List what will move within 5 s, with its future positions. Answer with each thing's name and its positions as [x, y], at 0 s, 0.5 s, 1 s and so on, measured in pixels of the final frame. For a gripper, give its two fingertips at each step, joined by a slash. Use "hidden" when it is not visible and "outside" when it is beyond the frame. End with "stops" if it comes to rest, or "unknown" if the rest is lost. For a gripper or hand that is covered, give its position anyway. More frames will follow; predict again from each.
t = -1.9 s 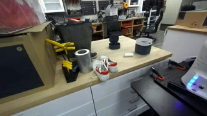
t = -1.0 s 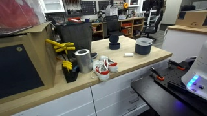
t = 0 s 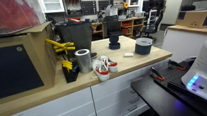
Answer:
gripper: [157, 17]/[147, 18] [153, 23]/[143, 25] [146, 29]/[136, 31] [142, 30]/[133, 32] [146, 25]/[137, 27] [150, 25]/[141, 27] [150, 25]/[141, 27] [146, 25]/[137, 27] [146, 30]/[138, 32] [149, 30]/[141, 32] [149, 33]/[141, 35]

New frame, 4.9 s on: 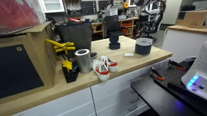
gripper: [149, 33]/[141, 35] [151, 37]/[142, 39] [150, 38]/[142, 41] [149, 40]/[140, 42] [147, 43]/[141, 44] [144, 45]/[143, 45] [143, 44]/[141, 46] [143, 43]/[141, 47] [140, 42]/[142, 46] [137, 43]/[144, 45] [138, 45]/[144, 45]

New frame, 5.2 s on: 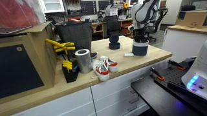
navy basket with white rim: [140, 47] [140, 47] [140, 47] [140, 47] [139, 48] [143, 47] [144, 46] stops
gripper: [140, 46]/[143, 46] [138, 47]/[138, 47] [139, 47]/[139, 47] [139, 48]/[140, 49] [138, 47]/[142, 49] [141, 46]/[147, 47] [145, 45]/[149, 47] [146, 47]/[147, 47] [147, 48]/[147, 48] [147, 48]/[147, 48] [145, 45]/[145, 45]

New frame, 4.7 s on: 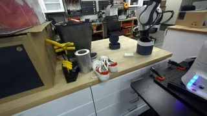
gripper: [146, 47]/[146, 47] [144, 43]/[144, 43] [143, 41]/[143, 41] [144, 42]/[144, 43] [144, 43]/[144, 44] [144, 42]/[144, 44] [145, 42]/[145, 44] [146, 43]/[146, 45] [146, 43]/[146, 45] [146, 45]/[146, 46] [147, 49]/[147, 49]

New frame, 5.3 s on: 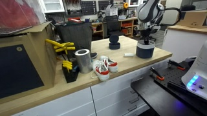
gripper: [147, 49]/[147, 50] [143, 44]/[142, 45] [143, 43]/[143, 43] [147, 43]/[144, 45] [149, 44]/[144, 47] [148, 45]/[143, 48] [145, 48]/[143, 49] [143, 48]/[143, 48] [142, 46]/[142, 46] [142, 43]/[141, 43] [144, 46]/[140, 47]

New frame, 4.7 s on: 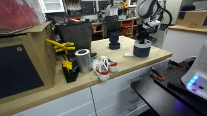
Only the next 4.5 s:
small white bottle: hidden hidden hidden hidden hidden hidden hidden [139, 36] [135, 36] [129, 41]
gripper: [143, 43]/[140, 44] [143, 47]/[138, 49] [140, 49]/[138, 50] [141, 49]/[139, 50] [145, 48]/[143, 49] [142, 42]/[140, 43] [143, 38]/[141, 39] [143, 34]/[141, 34] [138, 34]/[136, 34] [131, 39]/[130, 40]

